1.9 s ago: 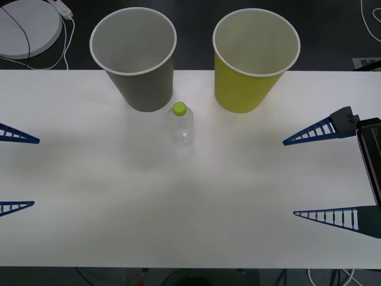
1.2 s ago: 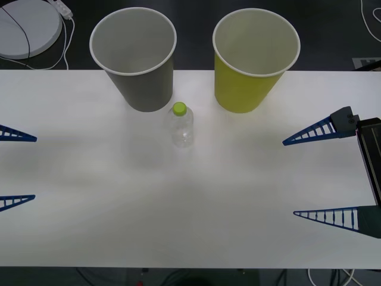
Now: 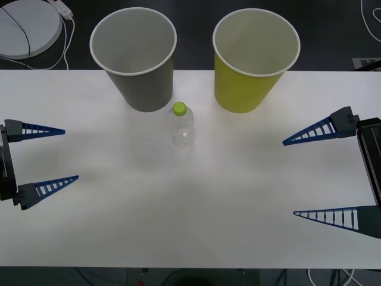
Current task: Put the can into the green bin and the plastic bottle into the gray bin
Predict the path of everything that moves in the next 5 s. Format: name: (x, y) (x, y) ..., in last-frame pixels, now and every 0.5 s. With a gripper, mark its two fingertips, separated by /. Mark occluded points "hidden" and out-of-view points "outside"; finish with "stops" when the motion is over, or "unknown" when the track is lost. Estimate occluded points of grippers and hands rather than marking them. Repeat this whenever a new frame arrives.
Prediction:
robot's left gripper: (76, 176)/(65, 134) (95, 166)/(77, 130) (115, 166)/(98, 131) (138, 160)/(119, 126) (150, 155)/(130, 122) (162, 152)/(142, 120) (169, 146)/(148, 115) (176, 140)/(155, 111) (182, 141)/(161, 111) (187, 139)/(165, 110) (191, 137)/(169, 108)

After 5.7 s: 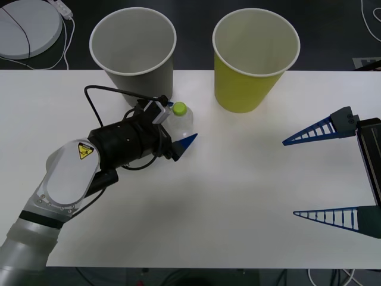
clear plastic bottle with green cap: (182, 125) (182, 125) (182, 125) (180, 123) (180, 123) (180, 121) (171, 124) (156, 130) (145, 129) (134, 127) (110, 124)
robot's left gripper: (195, 135)/(173, 106) (198, 132)/(176, 104) (200, 133)/(178, 104) (199, 132)/(179, 105) (192, 121)/(188, 116) (191, 121)/(188, 116) (180, 123)/(177, 119) (167, 128)/(163, 124) (158, 128)/(154, 124) (147, 124)/(143, 120) (125, 123)/(120, 119)

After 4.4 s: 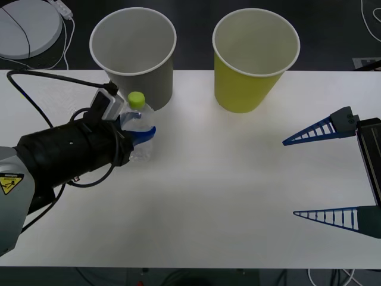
clear plastic bottle with green cap: (139, 127) (116, 126) (82, 115) (57, 105) (43, 82) (38, 54) (39, 32) (46, 16) (61, 6) (81, 2) (104, 2)
robot's left gripper: (151, 125)/(146, 121) (131, 123)/(126, 119) (96, 111)/(90, 107) (75, 103)/(68, 100) (60, 81)/(53, 77) (55, 52)/(49, 48) (56, 34)/(51, 30) (62, 17)/(58, 13) outside outside outside

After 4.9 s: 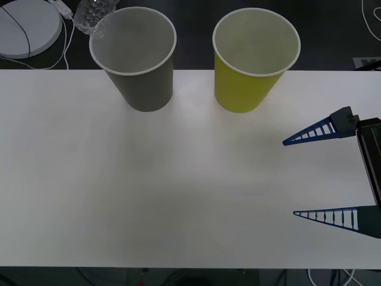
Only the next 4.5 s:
clear plastic bottle with green cap: (99, 1) (118, 3) (123, 28) (127, 55) (131, 76) (136, 81) (138, 83) (135, 76) stops
robot's left gripper: outside outside (151, 1)/outside (159, 7)/outside (156, 10)/outside (121, 30)/outside (80, 66)/(58, 30) (56, 114)/(41, 75) (41, 154)/(37, 107) (36, 183)/(37, 130)

